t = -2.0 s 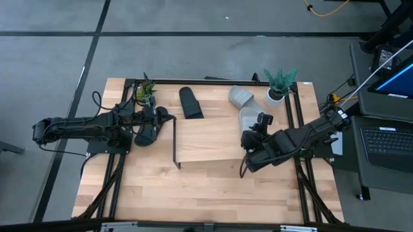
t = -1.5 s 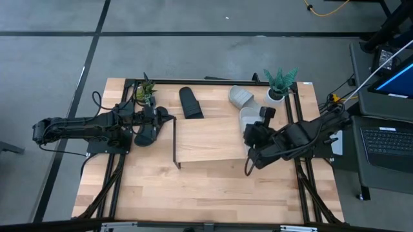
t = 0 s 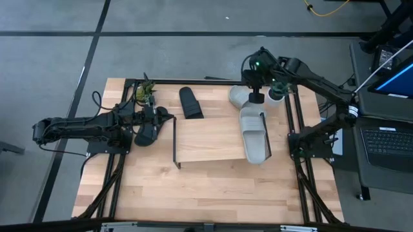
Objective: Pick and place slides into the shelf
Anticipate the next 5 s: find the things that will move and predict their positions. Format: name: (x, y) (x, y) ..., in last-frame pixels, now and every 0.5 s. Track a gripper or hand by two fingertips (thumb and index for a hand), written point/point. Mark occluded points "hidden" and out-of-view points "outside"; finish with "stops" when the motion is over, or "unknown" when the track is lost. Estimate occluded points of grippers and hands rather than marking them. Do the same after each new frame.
human hand: outside outside outside outside outside outside outside (287, 226)/(284, 214) (284, 225)/(282, 214) (281, 225)/(277, 212) (279, 224)/(274, 212)
robot's left gripper: (175, 116)/(175, 116) (175, 116)/(175, 116) (174, 110)/(174, 110) (174, 110)/(174, 110) (172, 104)/(172, 104) stops
robot's right gripper: (243, 84)/(243, 84) (251, 91)/(251, 91) (250, 89)/(250, 89) (247, 86)/(247, 86) (251, 79)/(251, 78) (250, 76)/(250, 76) (253, 85)/(252, 83) (253, 94)/(252, 88) (253, 96)/(251, 89) (253, 100)/(251, 93) (250, 98)/(248, 92)

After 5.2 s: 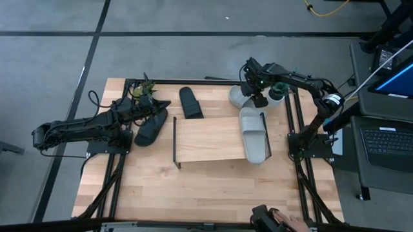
light gray slide sandal: (248, 103) (248, 103) (248, 103) (248, 103) (248, 103) (247, 103) (247, 102) (247, 100) (247, 96) (244, 85) (236, 64)
human hand: (277, 224)/(273, 211) (277, 224)/(272, 212) (276, 224)/(272, 212) (275, 224)/(271, 212) (276, 224)/(272, 213) (274, 226)/(271, 214) (275, 228)/(272, 217) (276, 227)/(273, 216) (276, 225)/(272, 211) (277, 223)/(272, 207) (278, 221)/(272, 203)
robot's right gripper: (250, 99)/(247, 92) (249, 100)/(246, 94) (250, 101)/(247, 95) (247, 101)/(246, 96) (249, 101)/(247, 96) (247, 99)/(245, 93) (246, 97)/(246, 96) (247, 94)/(247, 94) (245, 83)/(245, 83) (244, 75)/(244, 75) (240, 57)/(240, 57)

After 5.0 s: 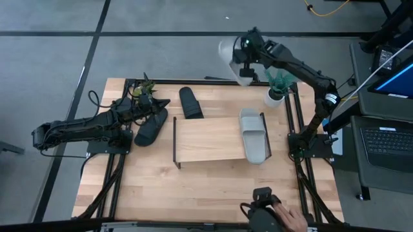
light gray slide sandal: (236, 63) (237, 56) (241, 71) (238, 87) (237, 92) (237, 94) (230, 110) (222, 124) (219, 126) (224, 126) (232, 126)
human hand: (278, 220)/(272, 202) (289, 226)/(285, 209) outside outside outside outside outside outside outside outside outside
robot's left gripper: (171, 100)/(171, 100) (170, 98)/(170, 98) (169, 94)/(169, 94) (169, 94)/(169, 94) (169, 94)/(169, 94) (169, 94)/(169, 94) (172, 104)/(172, 104) (173, 107)/(173, 107) stops
robot's right gripper: (240, 55)/(240, 55) (251, 43)/(251, 43) (249, 62)/(249, 62) (244, 77)/(244, 77) (243, 84)/(243, 84) (242, 84)/(242, 84) (238, 95)/(238, 95) (226, 119)/(226, 119) (224, 119)/(224, 119) (228, 119)/(228, 119) (236, 120)/(236, 120)

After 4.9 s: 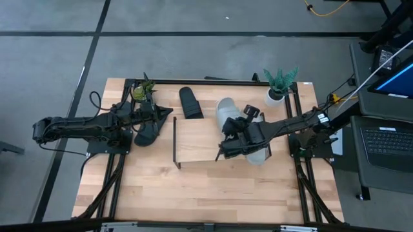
robot's left gripper: (174, 109)/(174, 109) (174, 109)/(174, 109) (174, 109)/(174, 109) (174, 109)/(174, 109) (174, 109)/(174, 109) (174, 109)/(174, 109) (174, 109)/(174, 109) (174, 109)/(174, 109) (174, 109)/(174, 109) (174, 114)/(174, 114) (181, 117)/(181, 117)
robot's right gripper: (236, 119)/(236, 119) (237, 123)/(237, 123) (237, 125)/(237, 125) (237, 125)/(237, 125) (235, 127)/(235, 127) (235, 129)/(235, 128) (235, 129)/(235, 128) (233, 132)/(235, 126) (233, 131)/(235, 123) (237, 129)/(237, 128) (245, 125)/(246, 125)

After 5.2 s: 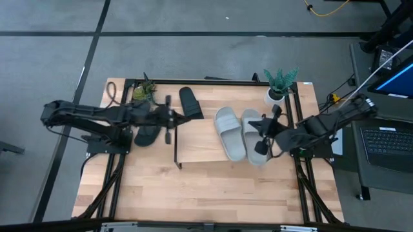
robot's left gripper: (192, 119)/(192, 119) (214, 122)/(214, 122) (226, 126)/(226, 126) (227, 128)/(226, 134) (228, 127)/(228, 134) (227, 127)/(227, 134) (222, 125)/(223, 131) (222, 124)/(222, 128) (222, 124)/(222, 124) (224, 126)/(224, 126) (226, 129)/(226, 129)

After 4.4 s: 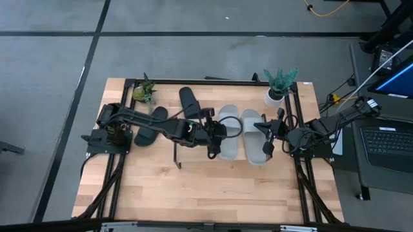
robot's left gripper: (224, 125)/(224, 125) (226, 129)/(226, 129) (228, 132)/(228, 133) (230, 132)/(230, 134) (229, 146)/(229, 149) (224, 170)/(224, 172) (225, 168)/(225, 172) (229, 167)/(226, 176) (229, 161)/(227, 170) (231, 159)/(230, 167) (233, 157)/(232, 164)
robot's right gripper: (254, 125)/(254, 124) (254, 125)/(254, 124) (254, 125)/(254, 124) (253, 128)/(253, 128) (253, 129)/(253, 128) (252, 131)/(253, 131) (252, 134)/(252, 134) (252, 134)/(252, 134) (252, 134)/(252, 134) (250, 136)/(250, 136) (248, 136)/(248, 136)

